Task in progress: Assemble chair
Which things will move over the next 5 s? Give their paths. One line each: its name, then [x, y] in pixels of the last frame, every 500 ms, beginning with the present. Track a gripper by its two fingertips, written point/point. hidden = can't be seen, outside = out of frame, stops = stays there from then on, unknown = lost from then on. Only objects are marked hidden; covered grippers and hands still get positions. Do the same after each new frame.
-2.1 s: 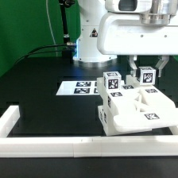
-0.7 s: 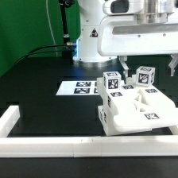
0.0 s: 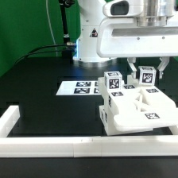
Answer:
white cube nut with tags: [147, 76] [147, 76] [147, 76] [147, 76] [147, 76] [147, 76] [147, 76] [148, 77] [150, 77] [152, 77] [152, 77]
gripper: [140, 78]/[154, 77] [140, 78]/[154, 78] [141, 77]/[154, 78] [142, 77]/[152, 80] [135, 76]/[159, 82] [131, 78]/[164, 79] [133, 80]/[163, 79] [141, 79]/[155, 80] [143, 79]/[155, 81] [147, 78]/[154, 82] [141, 77]/[163, 83]

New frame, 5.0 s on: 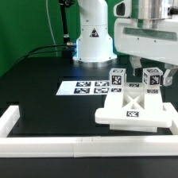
white chair assembly: [133, 104] [133, 104] [133, 104] [133, 104] [133, 103] [133, 104] [132, 110] [127, 118] [125, 122] [127, 121] [138, 124]
white cube nut with tags: [152, 77] [152, 77] [152, 77] [153, 77] [155, 78] [155, 78] [154, 81] [150, 89] [148, 93] [150, 92] [157, 93]
gripper: [141, 77]/[163, 83] [138, 79]/[171, 81] [144, 79]/[163, 81] [151, 78]/[160, 81] [155, 79]/[159, 83] [145, 78]/[167, 85] [140, 80]/[170, 83] [148, 80]/[169, 81] [152, 80]/[166, 82] [153, 82]/[167, 83] [143, 88]/[157, 88]

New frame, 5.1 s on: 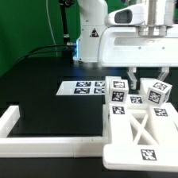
white chair assembly: [141, 125] [134, 118] [134, 117] [134, 117] [134, 117] [134, 117] [134, 117] [135, 116] [134, 116] stops
white cube nut with tags: [159, 93] [147, 88] [145, 88] [145, 88] [145, 88] [145, 88] [146, 88] [148, 87] [146, 87] [144, 87] [144, 87]
gripper: [140, 89]/[154, 89] [129, 93]/[143, 92] [121, 95]/[146, 93] [126, 75]/[155, 72] [128, 72]/[160, 69] [134, 84]/[166, 80] [134, 88]/[162, 85] [137, 87]/[159, 86] [136, 86]/[157, 87] [138, 85]/[155, 88] [127, 84]/[164, 84]

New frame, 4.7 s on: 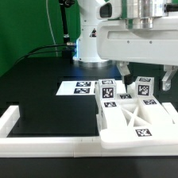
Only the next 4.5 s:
white chair assembly: [133, 115] [133, 115] [133, 115] [133, 115] [133, 115] [133, 114] [128, 113] [123, 111] [122, 110] [122, 110]
gripper: [131, 84]/[160, 88] [128, 84]/[165, 83] [134, 86]/[163, 82] [138, 88]/[156, 83] [141, 88]/[153, 84] [140, 86]/[153, 85] [138, 86]/[154, 86] [139, 85]/[155, 86] [130, 84]/[166, 86] [137, 53]/[176, 53]

